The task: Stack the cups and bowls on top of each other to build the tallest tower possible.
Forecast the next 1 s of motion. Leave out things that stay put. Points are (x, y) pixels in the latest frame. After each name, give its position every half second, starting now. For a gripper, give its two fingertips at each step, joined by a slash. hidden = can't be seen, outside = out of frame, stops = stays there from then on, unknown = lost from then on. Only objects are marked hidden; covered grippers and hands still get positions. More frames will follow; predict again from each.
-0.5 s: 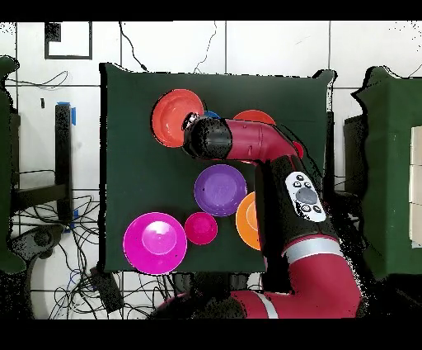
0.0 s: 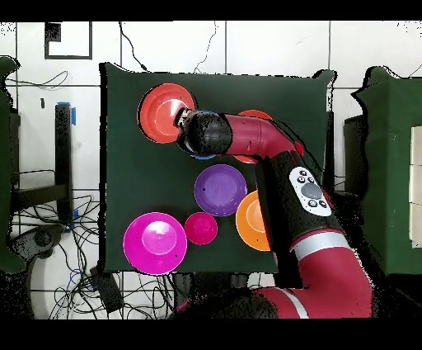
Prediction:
red-orange bowl: (167, 113) (165, 116) (179, 122)
gripper: (192, 119)/(192, 119) (192, 122)/(192, 122) (204, 127)/(204, 127)

